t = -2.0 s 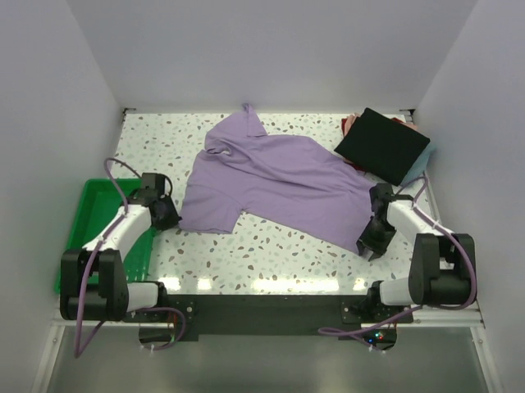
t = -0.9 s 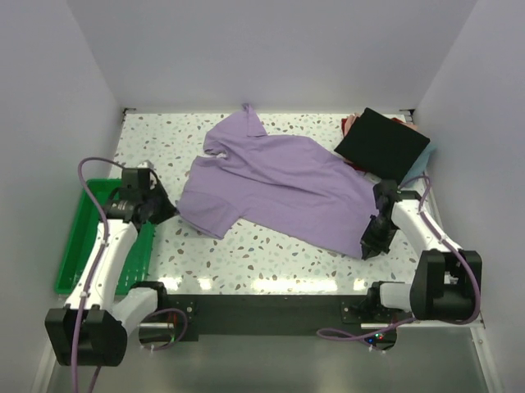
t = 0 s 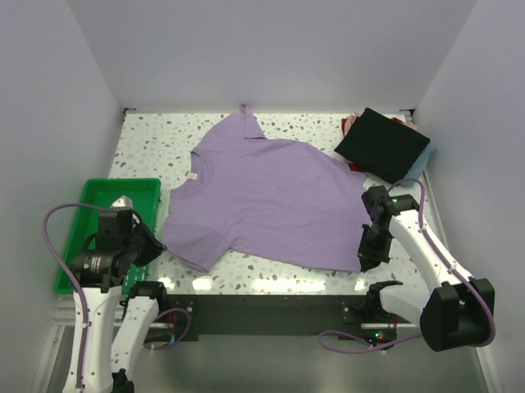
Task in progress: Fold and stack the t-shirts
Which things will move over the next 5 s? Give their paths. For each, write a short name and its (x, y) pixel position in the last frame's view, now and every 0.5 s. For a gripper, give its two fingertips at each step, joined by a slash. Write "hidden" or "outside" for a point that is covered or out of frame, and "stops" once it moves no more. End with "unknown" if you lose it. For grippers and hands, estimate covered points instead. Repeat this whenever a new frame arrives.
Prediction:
purple t-shirt: (265, 199) (267, 195) (270, 192) (272, 187) (274, 182) (274, 181) (274, 181) (274, 181) (274, 181) (274, 181) (280, 185)
robot's left gripper: (165, 246)/(165, 246) (176, 220)/(176, 220) (187, 185)/(187, 185) (193, 153)/(193, 153) (193, 143)/(193, 143) (196, 145)/(196, 145) (198, 143)/(198, 143) (188, 150)/(208, 142) (180, 187)/(201, 179) (177, 190)/(200, 183) (171, 194)/(194, 188)
robot's right gripper: (363, 270)/(363, 270) (357, 268)/(357, 268) (358, 250)/(358, 250) (366, 235)/(366, 235) (371, 230)/(371, 230) (371, 224)/(371, 224) (370, 221)/(370, 221) (367, 206)/(380, 214) (366, 236)/(375, 242) (366, 246)/(370, 249) (377, 250)/(377, 250)

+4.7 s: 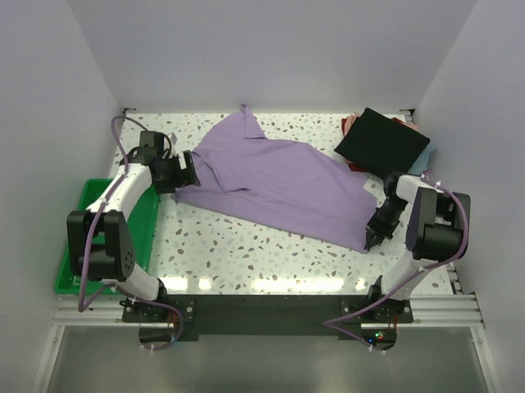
purple t-shirt: (274, 182) (286, 187) (286, 188) (286, 188) (286, 189) (285, 193) (280, 201) (281, 207) stops
robot's left gripper: (176, 190)/(199, 183) (170, 199)/(191, 195) (178, 214)/(194, 211) (184, 213)/(194, 211) (190, 213)/(190, 213) (181, 217)/(181, 217) (173, 224)/(174, 224) (154, 227)/(176, 223) (208, 218)/(224, 218) (227, 222)/(241, 221) (232, 224)/(237, 224)
robot's right gripper: (367, 249)/(367, 249) (391, 246)/(391, 246) (393, 246)/(393, 246) (393, 246)/(393, 246) (394, 247)/(394, 247) (395, 251)/(395, 251) (392, 257)/(392, 257) (387, 253)/(396, 260) (382, 240)/(393, 249) stops

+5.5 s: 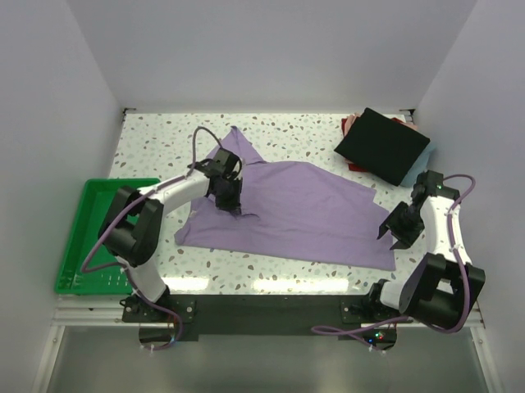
purple t-shirt: (281, 208) (281, 208) (281, 208) (281, 208) (281, 208) (281, 208) (281, 208) (280, 213) (279, 224) (279, 231) (281, 233)
robot's left gripper: (240, 212)/(240, 212) (249, 205)/(249, 205) (256, 200)/(256, 200) (261, 203)/(261, 203) (258, 198)/(268, 201) (239, 178)/(261, 180) (212, 203)/(235, 203) (206, 212)/(230, 211) (200, 232)/(223, 229) (200, 251)/(224, 246) (201, 240)/(227, 233)
robot's right gripper: (379, 238)/(390, 247) (379, 238)/(390, 247) (379, 238)/(390, 247) (379, 238)/(390, 247) (379, 238)/(390, 247) (375, 234)/(388, 244) (348, 222)/(361, 230) (346, 237)/(357, 244) (348, 247)/(360, 255) (350, 249)/(362, 257) (353, 237)/(366, 245)

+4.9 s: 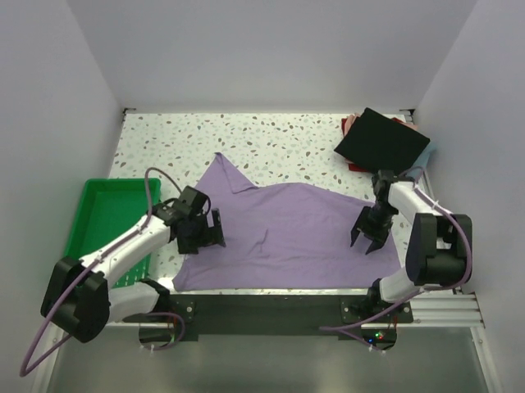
purple t-shirt: (281, 233) (281, 233) (281, 233) (281, 233) (281, 233) (281, 233) (281, 228) (282, 223) (282, 218) stops
robot's left gripper: (199, 250)/(224, 243) (209, 180)/(234, 175) (207, 168)/(231, 162) (204, 170)/(227, 162) (208, 164)/(229, 158) (215, 156)/(228, 152) (219, 154)/(221, 153) (222, 140)/(222, 140) (226, 125)/(226, 125) (216, 136)/(216, 136) (203, 163)/(203, 163)
robot's right gripper: (352, 245)/(365, 252) (360, 206)/(371, 212) (371, 200)/(379, 205) (373, 203)/(377, 206) (374, 201)/(374, 201) (374, 201)/(374, 201) (374, 201)/(374, 201) (378, 191)/(378, 191) (383, 168)/(383, 168) (381, 173)/(381, 173) (386, 196)/(386, 196)

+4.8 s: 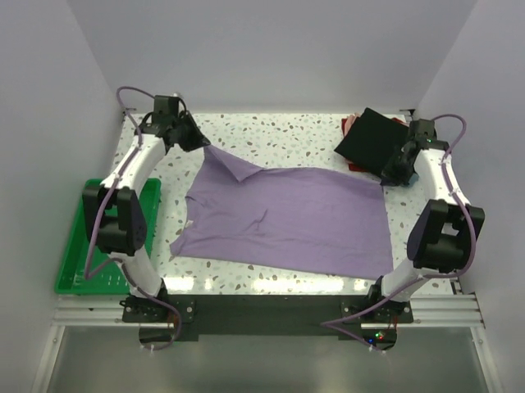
purple t-shirt: (283, 215) (285, 222) (287, 228) stops
robot's left gripper: (209, 142)/(209, 142) (199, 181)/(199, 181) (197, 195)/(197, 195) (197, 195)/(197, 195) (198, 196)/(198, 196) (198, 197)/(198, 197) (198, 197)/(198, 197) (199, 196)/(199, 196) (199, 202)/(199, 202) stops
robot's right gripper: (382, 183)/(382, 183) (388, 204)/(388, 204) (381, 218)/(381, 219) (372, 217)/(377, 220) (373, 216)/(374, 217) (373, 214)/(375, 215) (373, 211)/(373, 211) (372, 211)/(372, 211) (375, 209)/(375, 209) (372, 214)/(375, 216) (372, 216)/(373, 217)

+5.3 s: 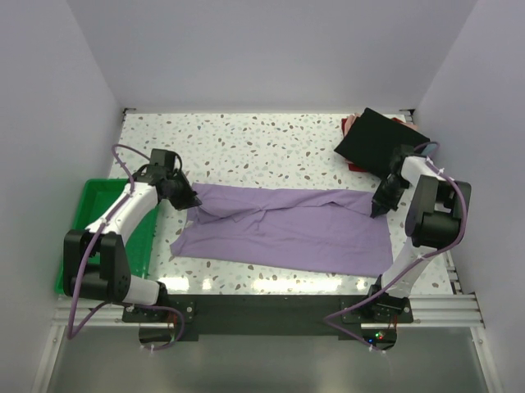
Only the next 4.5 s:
robot's left gripper: (200, 202)/(200, 202) (200, 203)/(200, 203) (197, 199)/(197, 199) (189, 199)/(189, 199) (190, 216)/(190, 216) (194, 214)/(194, 214) (197, 194)/(197, 194) stops
robot's right gripper: (373, 216)/(373, 216) (377, 216)/(377, 216) (389, 214)/(389, 214) (391, 226)/(391, 226) (389, 242)/(389, 242) (341, 206)/(348, 207) (250, 215)/(253, 214) (226, 228)/(231, 226) (226, 231)/(231, 229) (231, 229)/(231, 229)

